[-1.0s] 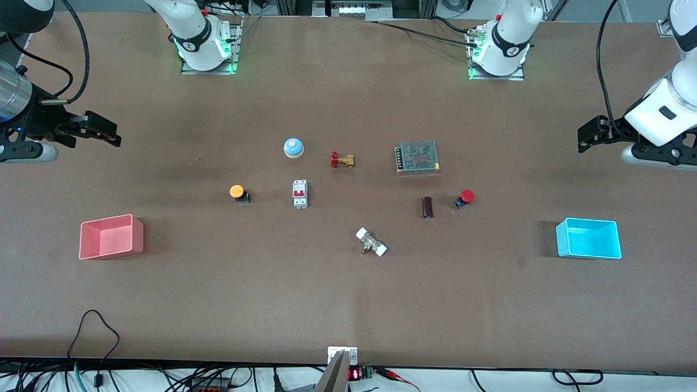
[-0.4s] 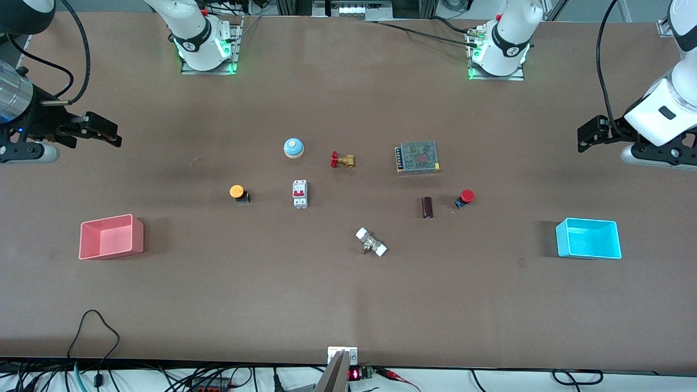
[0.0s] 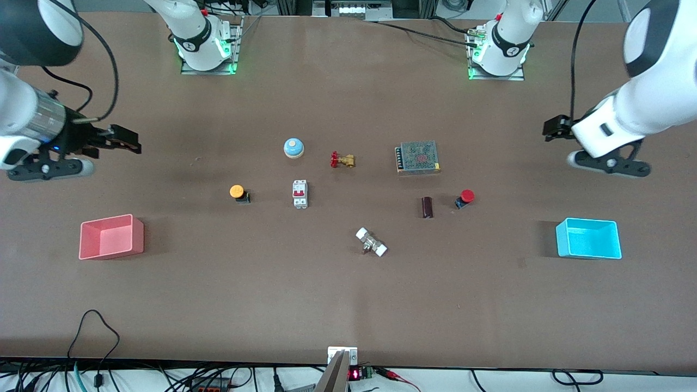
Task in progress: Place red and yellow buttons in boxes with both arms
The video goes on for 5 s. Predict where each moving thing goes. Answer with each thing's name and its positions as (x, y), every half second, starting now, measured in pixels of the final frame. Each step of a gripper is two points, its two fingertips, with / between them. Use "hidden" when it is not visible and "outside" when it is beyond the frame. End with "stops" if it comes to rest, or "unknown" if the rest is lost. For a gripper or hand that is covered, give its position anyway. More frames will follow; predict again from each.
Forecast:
yellow push button: (240, 194) (240, 194) (240, 194) (240, 194) (240, 194) (240, 194) (240, 194) (240, 194) (194, 200) (117, 207) (88, 227)
red push button: (464, 199) (464, 199) (464, 199) hidden hidden hidden hidden hidden (585, 228) stops
robot's left gripper: (547, 138)/(588, 145) (491, 180)/(525, 177) (450, 207)/(478, 198) (450, 202)/(476, 193) (455, 200)/(468, 196) (483, 202)/(496, 198) (555, 208)/(570, 208) (589, 223)/(604, 225) (579, 225)/(593, 228) (578, 224)/(608, 229) (593, 197)/(634, 205)
robot's right gripper: (100, 155)/(139, 151) (171, 185)/(205, 181) (202, 192)/(233, 190) (220, 198)/(250, 194) (223, 201)/(252, 198) (224, 196)/(252, 193) (228, 196)/(249, 193) (233, 196)/(245, 194) (187, 203)/(201, 200) (114, 207)/(129, 204) (84, 229)/(99, 224)

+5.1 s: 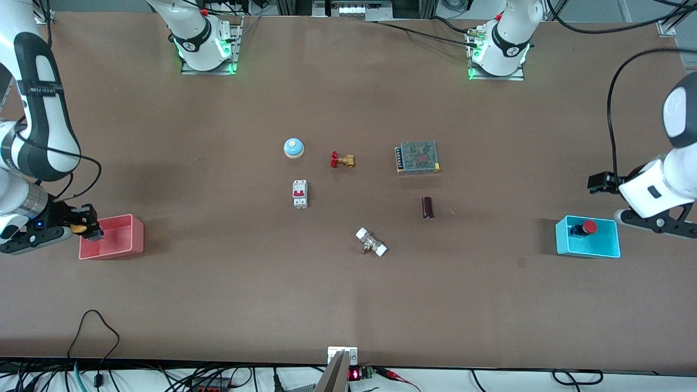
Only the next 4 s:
yellow push button: (84, 230) (93, 235) (101, 240) (106, 240) stops
robot's left gripper: (593, 191)/(635, 199) (569, 173)/(614, 182) (575, 160)/(617, 163) (570, 156)/(611, 160) (573, 163)/(615, 166) (576, 167)/(619, 171) (571, 164)/(614, 169) (572, 164)/(616, 168) (575, 162)/(620, 166)
robot's right gripper: (83, 231)/(97, 227) (92, 240)/(106, 236) (99, 241)/(112, 237) (98, 242)/(118, 236) (90, 244)/(120, 234) (79, 210)/(116, 201) (71, 155)/(113, 152) (84, 151)/(126, 147) (85, 151)/(126, 147)

